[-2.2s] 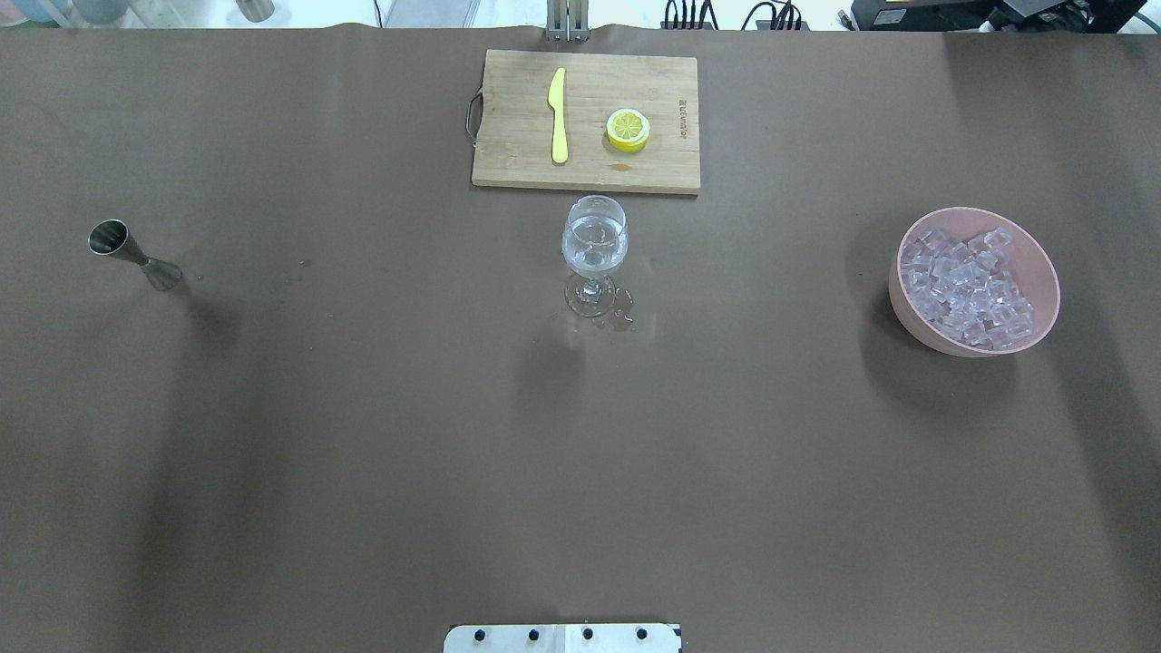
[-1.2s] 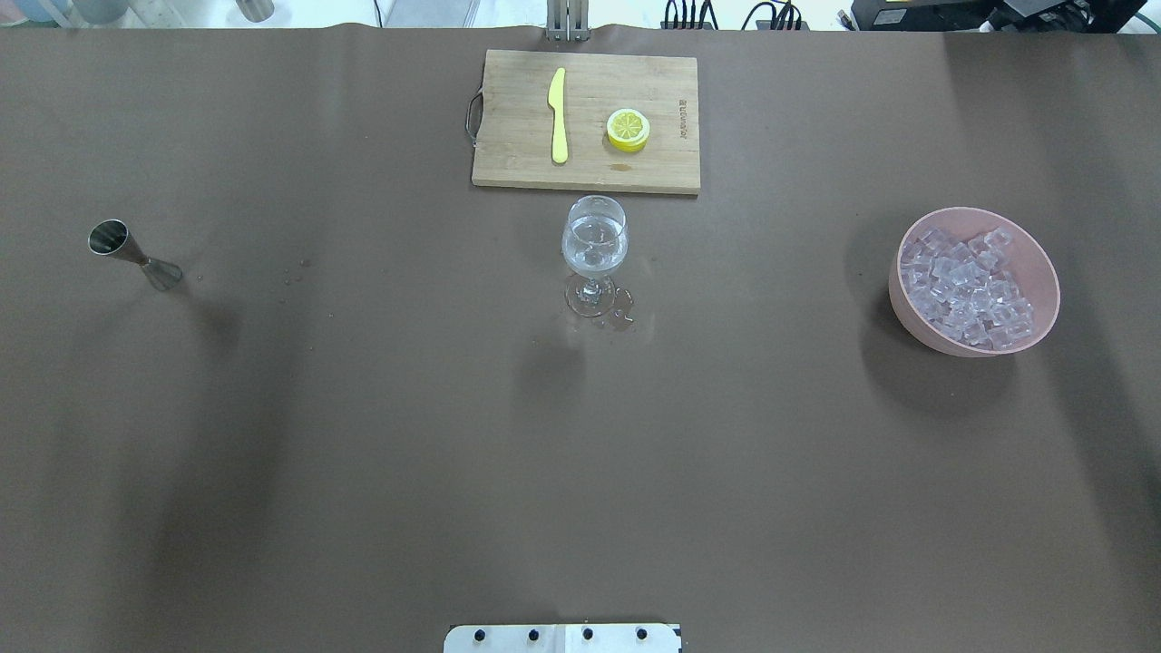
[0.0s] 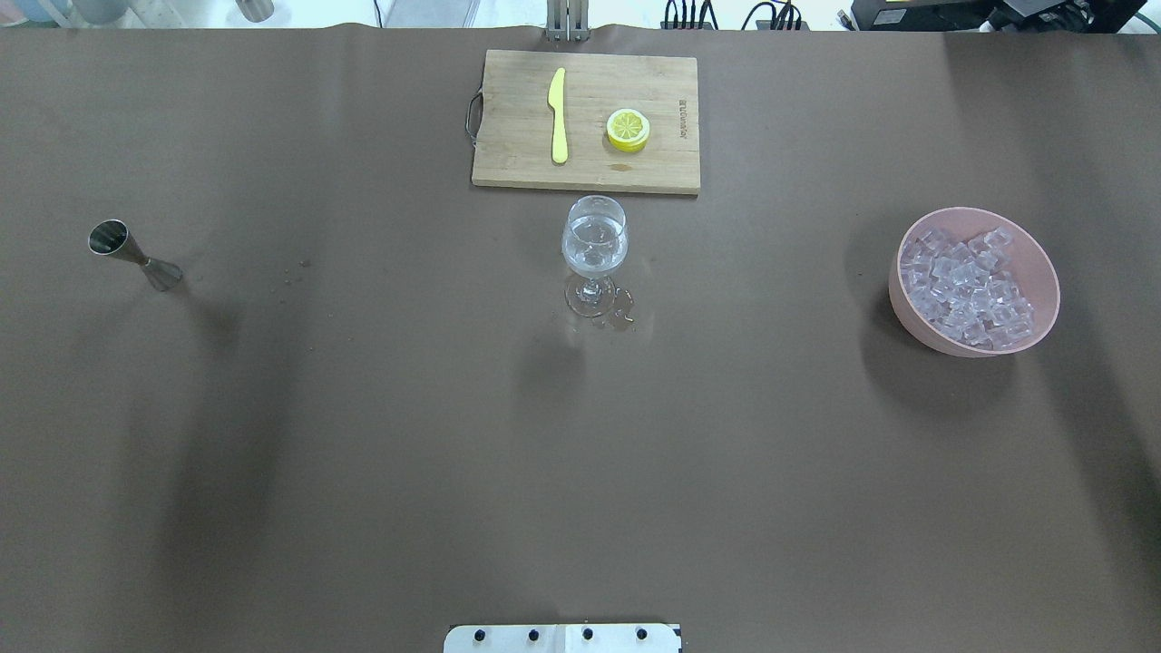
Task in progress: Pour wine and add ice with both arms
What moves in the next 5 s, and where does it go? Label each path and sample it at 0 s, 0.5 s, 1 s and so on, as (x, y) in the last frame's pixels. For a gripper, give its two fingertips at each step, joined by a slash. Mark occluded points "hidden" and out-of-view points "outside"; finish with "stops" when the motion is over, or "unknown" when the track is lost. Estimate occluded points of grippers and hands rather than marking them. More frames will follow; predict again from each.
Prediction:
robot's left gripper: outside outside outside (16, 195)/(88, 203) (37, 212)/(118, 217) (41, 235)/(120, 230) (69, 239)/(143, 228) (82, 243)/(154, 231) (94, 247)/(164, 236) (103, 252)/(171, 241) (114, 253)/(180, 243)

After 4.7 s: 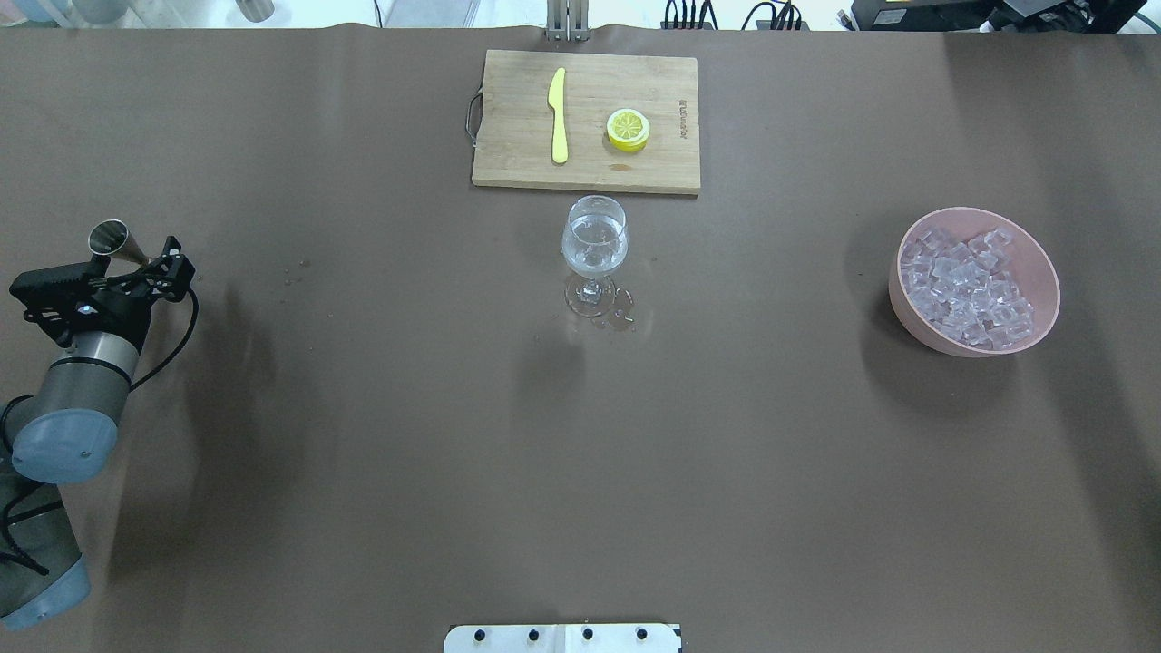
steel jigger: (134, 256) (134, 256) (134, 256) (129, 258) (183, 231) (276, 217) (376, 239) (456, 287) (525, 313) (541, 280) (527, 249)
robot's left gripper: (109, 252)/(176, 242) (115, 253)/(180, 243) (134, 245)/(165, 240) (137, 245)/(153, 242) (181, 224)/(198, 225) (294, 199)/(311, 202) (388, 208)/(403, 214) (472, 277)/(486, 289) (537, 316)/(549, 331) (554, 282)/(566, 297) (537, 253)/(549, 267)

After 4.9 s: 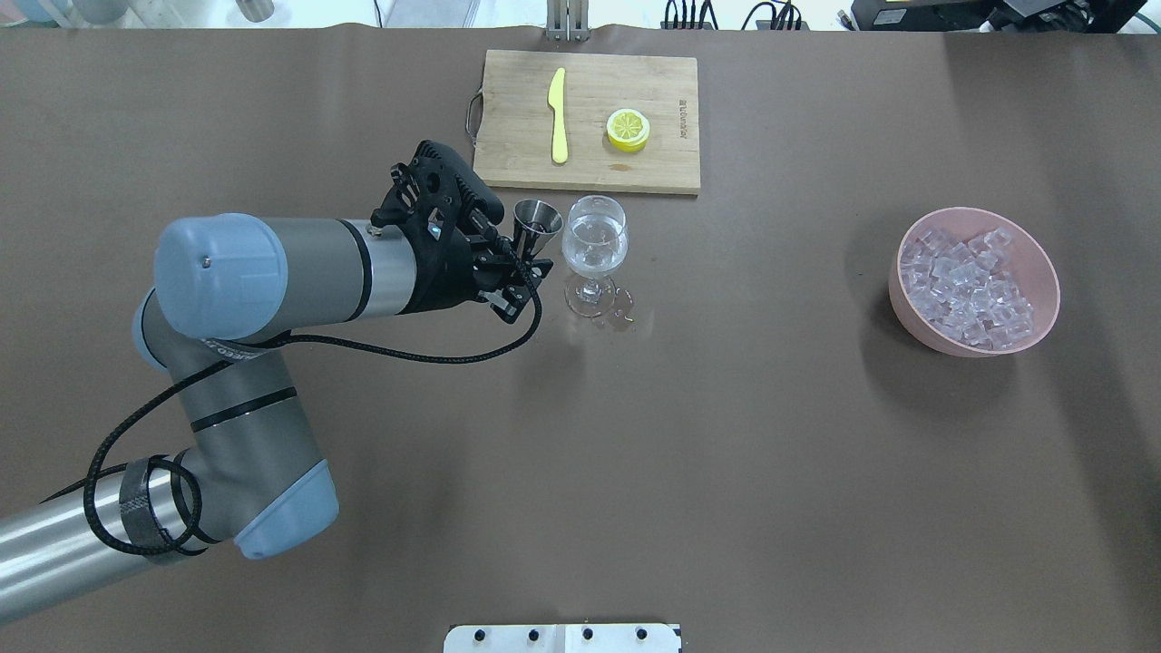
robot's left gripper: (537, 254)/(550, 268) (541, 251)/(554, 265) (551, 249)/(564, 262) (554, 253)/(567, 266) (551, 254)/(564, 268) (550, 253)/(563, 267) (546, 247)/(558, 261) (546, 240)/(559, 255) (541, 235)/(554, 250) (533, 229)/(546, 245) (522, 226)/(534, 243)

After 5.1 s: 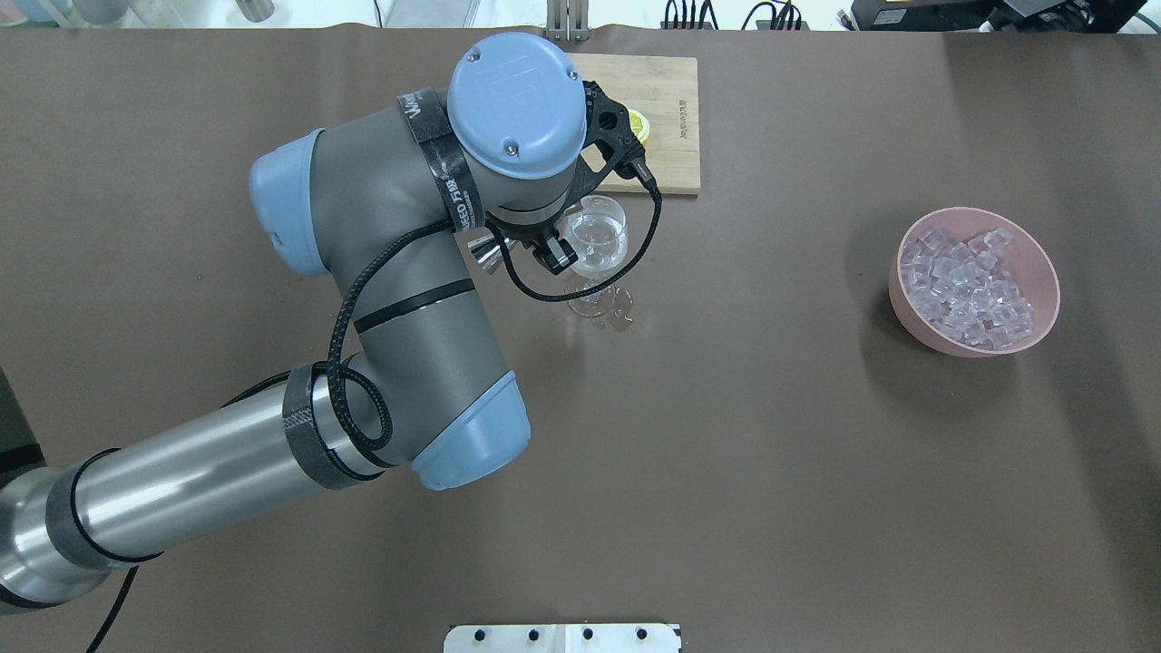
steel jigger: (530, 232) (531, 227) (537, 219) (547, 214) (558, 209) (567, 207) (573, 209) (574, 212) (562, 221) (544, 227) (527, 217)
robot's left gripper: (521, 225)/(533, 241) (516, 220)/(528, 237) (515, 212)/(526, 230) (520, 216)/(531, 234) (532, 217)/(543, 235) (533, 212)/(543, 230) (531, 219)/(541, 238) (535, 224)/(544, 242) (545, 226)/(555, 244) (552, 229)/(563, 246) (529, 216)/(541, 232)

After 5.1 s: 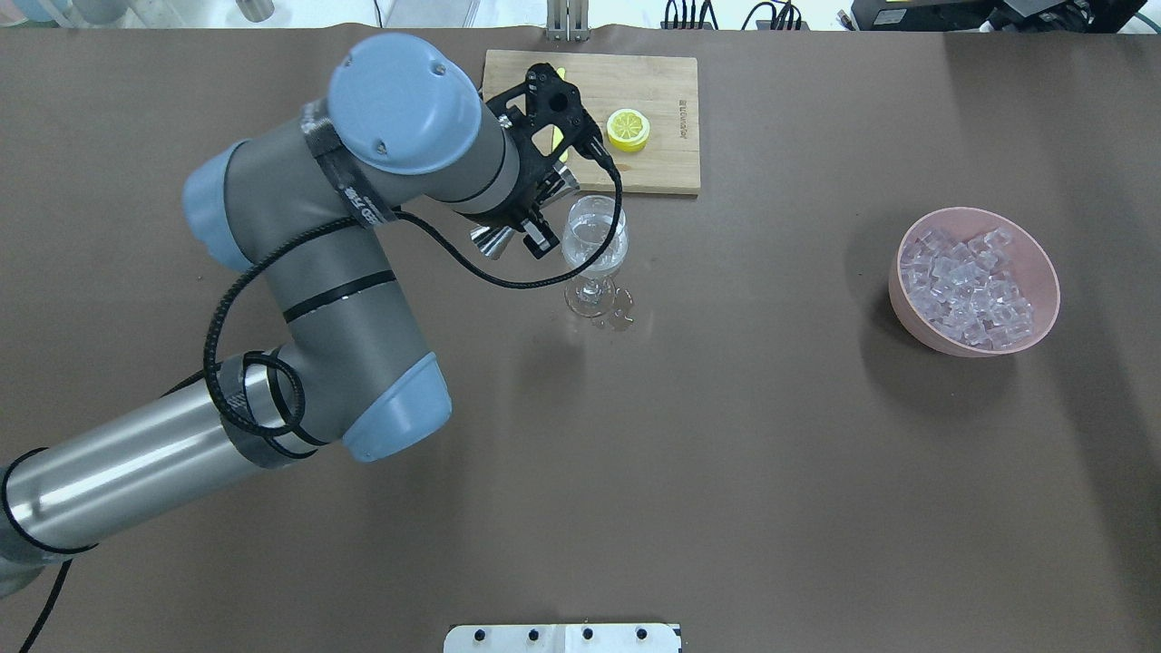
steel jigger: (524, 210) (456, 179) (339, 164) (201, 171) (99, 149) (60, 127) (72, 127) (59, 139) (79, 191) (129, 209) (154, 220)
robot's left gripper: (526, 210)/(538, 226) (474, 177)/(488, 192) (356, 165)/(368, 178) (221, 175)/(235, 186) (120, 143)/(135, 147) (85, 115)/(102, 114) (80, 120)/(102, 118) (51, 133)/(73, 129) (84, 186)/(101, 179) (128, 206)/(145, 199) (156, 218)/(172, 211)

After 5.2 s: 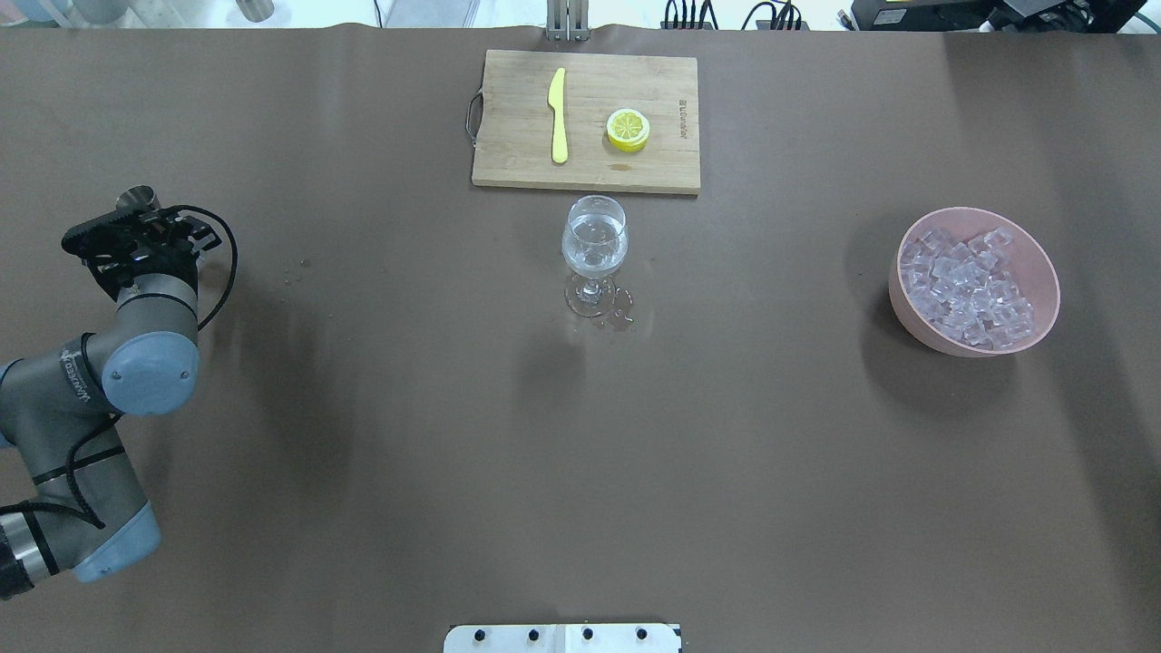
robot's left gripper: (161, 223)/(177, 216) (167, 225)/(183, 219) (161, 226)/(186, 217) (140, 234)/(201, 211) (136, 232)/(203, 210) (106, 220)/(183, 204) (90, 208)/(176, 207) (52, 205)/(137, 235) outside/(25, 233) outside outside

